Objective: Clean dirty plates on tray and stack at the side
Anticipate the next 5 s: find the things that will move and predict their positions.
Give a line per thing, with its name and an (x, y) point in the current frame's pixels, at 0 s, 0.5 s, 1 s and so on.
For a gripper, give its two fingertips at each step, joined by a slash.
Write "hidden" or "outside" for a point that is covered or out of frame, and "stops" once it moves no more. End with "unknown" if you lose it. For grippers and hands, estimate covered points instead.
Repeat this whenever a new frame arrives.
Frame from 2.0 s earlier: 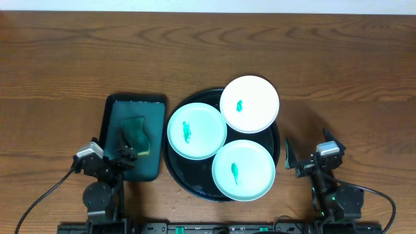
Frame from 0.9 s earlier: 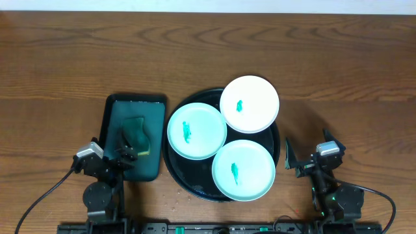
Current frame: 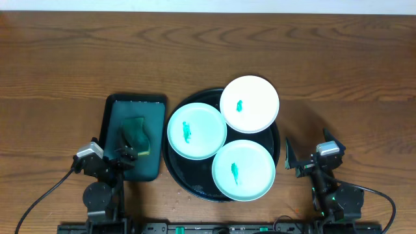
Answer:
left gripper: (94, 138)/(122, 130) (93, 138)/(121, 130) (99, 139)/(130, 133) (104, 117)/(131, 115) (114, 127)/(138, 127) stops
right gripper: (287, 137)/(324, 129) (287, 137)/(324, 129) (287, 137)/(324, 129) (287, 137)/(324, 129) (287, 137)/(324, 129) (286, 140)/(308, 128) (285, 143)/(292, 127) (284, 146)/(276, 127) (240, 136)/(235, 116) (215, 133)/(215, 117) (210, 134)/(217, 126)

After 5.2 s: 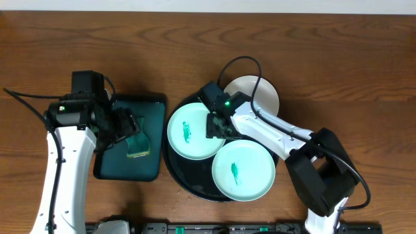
left gripper: (114, 127)/(138, 127) (114, 127)/(138, 127) (113, 128)/(136, 126) (115, 131)/(138, 126) (120, 135)/(143, 128) (122, 135)/(143, 129) (125, 135)/(142, 131) (125, 135)/(142, 131) (121, 133)/(143, 128) (125, 134)/(143, 131) (132, 136)/(142, 134)

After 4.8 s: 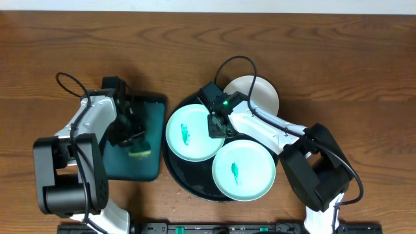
white plate: (250, 104) (250, 104) (250, 104) (250, 104) (250, 104) (250, 104) (250, 104) (250, 104) (250, 104) (248, 103) (242, 101)
green and yellow sponge: (137, 137) (137, 136) (127, 122) (136, 123) (144, 125) (154, 127) (171, 129) (189, 132) (202, 131) (192, 125) (179, 134)
left gripper: (131, 136)/(142, 134) (132, 136)/(142, 133) (122, 124)/(133, 122) (130, 125)/(141, 123) (138, 127)/(149, 124) (148, 128)/(158, 126) (165, 130)/(175, 128) (183, 132)/(193, 130) (196, 132)/(205, 129) (185, 127)/(195, 124) (173, 135)/(184, 132)

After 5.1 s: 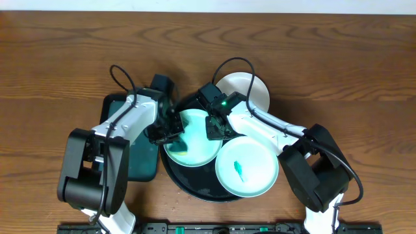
mint green plate: (193, 138) (194, 138) (198, 134) (197, 134) (193, 138) (191, 138) (190, 136) (188, 135) (187, 133) (187, 133) (184, 135)
mint green plate: (247, 166) (248, 167) (248, 168) (248, 168) (248, 166) (247, 165) (244, 164) (240, 166) (237, 168) stops
green and yellow sponge: (176, 136) (196, 142) (205, 133) (196, 129) (181, 131) (188, 134) (201, 135) (204, 133) (198, 129) (168, 133) (129, 137)
left gripper: (171, 136)/(181, 134) (191, 143)/(201, 140) (199, 135)/(209, 132) (190, 131)/(200, 129) (177, 133)/(187, 133) (183, 135)/(193, 134) (196, 136)/(205, 133) (198, 134)/(208, 131) (193, 130)/(203, 128) (163, 133)/(174, 135) (125, 136)/(136, 137)

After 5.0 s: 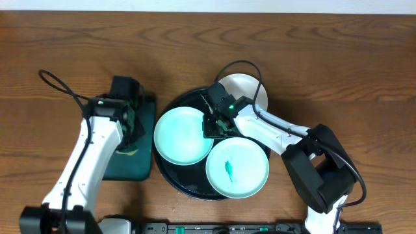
mint green plate: (184, 136) (186, 130) (193, 126) (200, 121) (202, 139) (234, 135) (212, 107) (203, 111) (179, 109) (151, 104) (121, 107)
left gripper: (125, 136)/(136, 136) (127, 139)/(138, 139) (124, 138)/(143, 137) (120, 138)/(148, 134) (120, 138)/(148, 134) (120, 138)/(148, 134) (120, 138)/(148, 134) (109, 135)/(136, 127) (100, 132)/(125, 121) (73, 138)/(93, 125) (64, 146)/(80, 128)
right gripper: (207, 133)/(213, 131) (211, 128)/(216, 128) (221, 127)/(225, 127) (231, 126)/(235, 127) (234, 141)/(238, 143) (255, 133)/(260, 134) (233, 113)/(237, 114) (225, 114)/(229, 116) (203, 105)/(208, 107) (177, 102)/(182, 103) (145, 107)/(149, 108)

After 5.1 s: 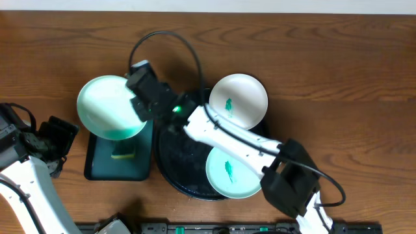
mint green plate: (112, 108) (114, 101) (120, 94) (127, 90) (138, 98) (161, 93) (218, 68) (315, 73) (352, 86) (349, 90) (349, 90)
left gripper: (63, 148)/(78, 129) (63, 148)/(78, 129) (63, 148)/(79, 129) (63, 148)/(79, 129) (63, 148)/(79, 129) (63, 148)/(79, 129) (70, 146)/(88, 126) (89, 141)/(111, 121) (105, 137)/(130, 122) (106, 136)/(130, 123) (104, 136)/(126, 125)
right gripper: (135, 109)/(140, 110) (136, 106)/(140, 105) (144, 103)/(148, 101) (149, 100)/(153, 98) (159, 103)/(163, 101) (184, 89)/(188, 89) (245, 66)/(248, 68) (341, 79)/(343, 83) (376, 95)/(379, 100) (352, 86)/(362, 91) (326, 64)/(339, 70)

